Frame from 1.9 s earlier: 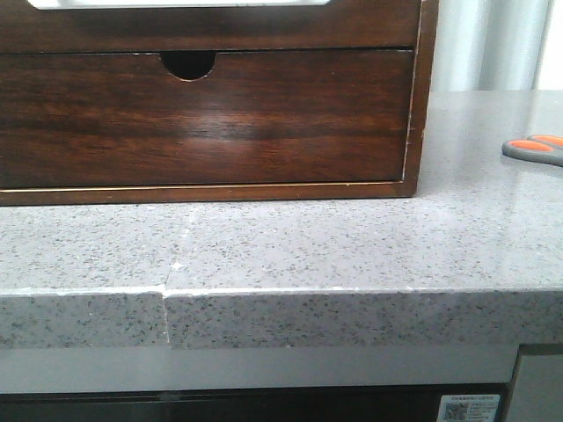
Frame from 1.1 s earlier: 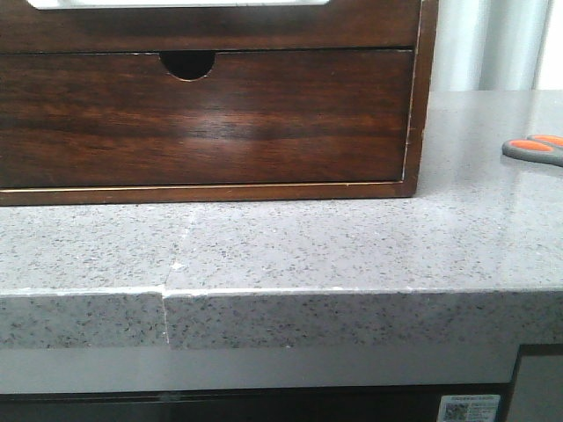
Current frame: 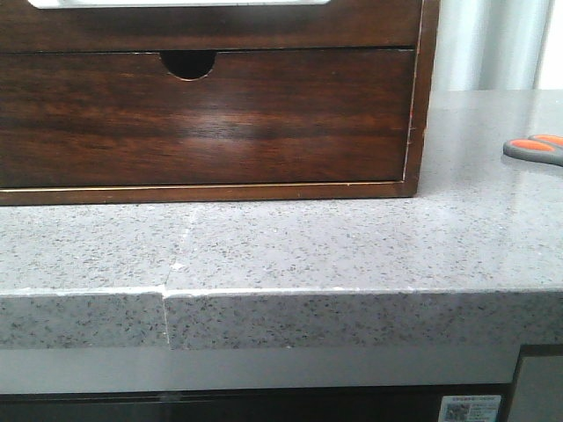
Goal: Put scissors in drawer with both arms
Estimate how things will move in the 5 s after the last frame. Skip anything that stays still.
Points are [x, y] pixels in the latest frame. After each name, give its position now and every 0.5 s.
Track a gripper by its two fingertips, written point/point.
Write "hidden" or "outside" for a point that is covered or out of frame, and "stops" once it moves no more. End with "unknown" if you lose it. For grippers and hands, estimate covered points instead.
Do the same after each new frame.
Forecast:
dark wooden drawer with window: [209, 25] [209, 25] [209, 25] [209, 25] [209, 25] [209, 25] [211, 25] [220, 28] [239, 35] [248, 38] [250, 39]
left gripper: outside outside outside outside outside [124, 10]/[115, 0] [133, 9]/[124, 0] [120, 10]/[112, 0] [86, 15]/[78, 3] [73, 17]/[66, 4] [77, 14]/[72, 2]

